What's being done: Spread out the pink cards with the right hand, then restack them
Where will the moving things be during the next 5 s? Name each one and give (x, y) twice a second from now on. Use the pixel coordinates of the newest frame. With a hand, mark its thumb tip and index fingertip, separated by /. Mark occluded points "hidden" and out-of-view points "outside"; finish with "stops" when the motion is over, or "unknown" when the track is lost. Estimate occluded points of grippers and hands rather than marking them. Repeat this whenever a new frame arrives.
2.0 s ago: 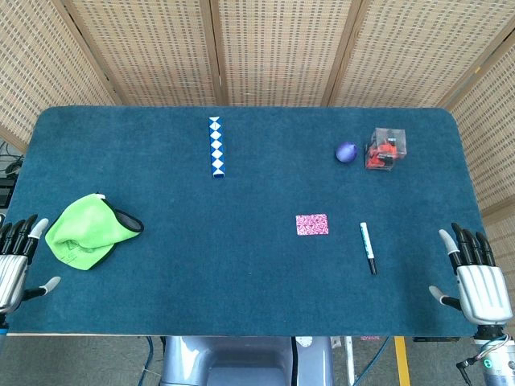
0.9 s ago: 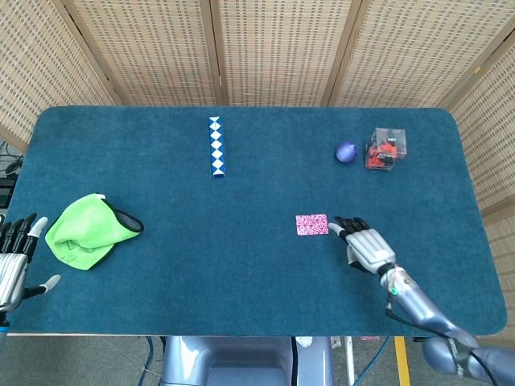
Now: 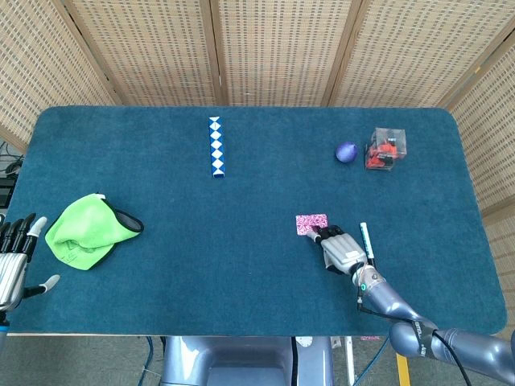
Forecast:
pink patterned card: (312, 224) (308, 244) (308, 244) (303, 260) (301, 265) stops
pink patterned card: hidden (311, 225) (311, 225) (311, 225) (311, 225) (309, 226) (301, 229) (286, 234) (275, 238) stops
right robot hand: (325, 253)/(307, 233) (323, 277)/(302, 257) (322, 263)/(301, 243) (318, 284)/(297, 266) (317, 260)/(298, 241) (312, 256)/(295, 237) (302, 259)/(286, 240) (286, 266)/(270, 247) (278, 269)/(261, 246) (284, 255)/(269, 222) (312, 238)/(306, 212)

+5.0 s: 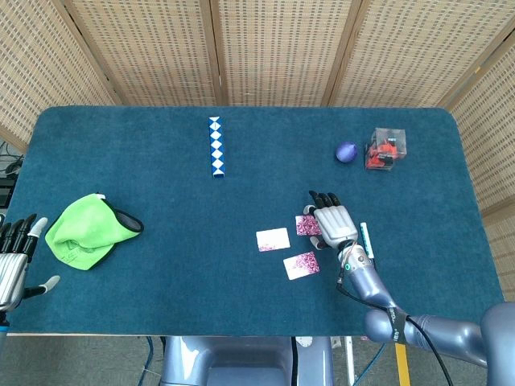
pink patterned card: (311, 225) (311, 225) (311, 225) (311, 225) (313, 224) (309, 224) (304, 256) (304, 265) stops
right robot hand: (312, 238)/(306, 212) (316, 236)/(309, 211) (314, 237)/(305, 213) (314, 236)/(306, 213) (313, 235)/(307, 212) (310, 235)/(303, 212) (308, 267)/(297, 244) (308, 277)/(293, 254) (308, 278)/(293, 255) (308, 277)/(293, 254) (299, 267)/(287, 241)

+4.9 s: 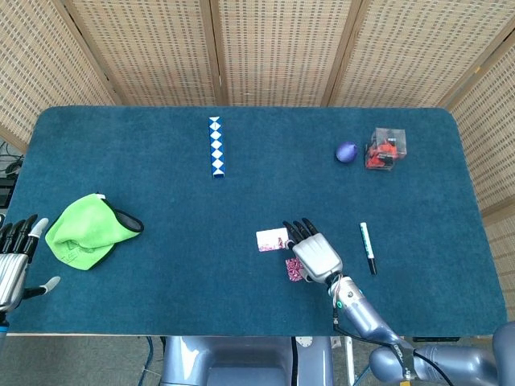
pink patterned card: (273, 240) (273, 240) (273, 240) (273, 240) (273, 240) (273, 240) (273, 239) (271, 238) (271, 238) (274, 244) (296, 257)
right robot hand: (302, 271)/(289, 245) (291, 252)/(282, 226) (284, 251)/(273, 225) (284, 252)/(272, 226) (282, 252)/(271, 226) (281, 251)/(270, 225) (280, 250)/(270, 225) (278, 249)/(270, 225) (278, 249)/(270, 225) (282, 254)/(273, 231) (306, 267)/(295, 243)

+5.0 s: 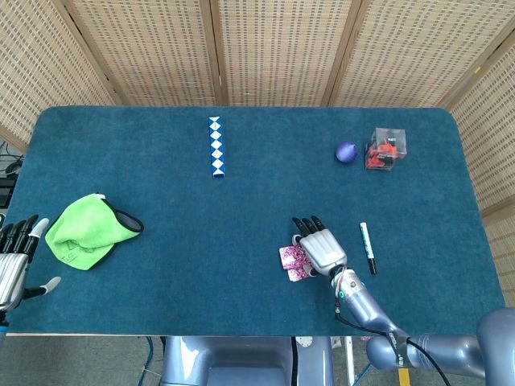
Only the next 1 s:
pink patterned card: (296, 257) (300, 261) (302, 266)
right robot hand: (306, 267)/(295, 243) (310, 272)/(297, 248) (312, 274)/(300, 252)

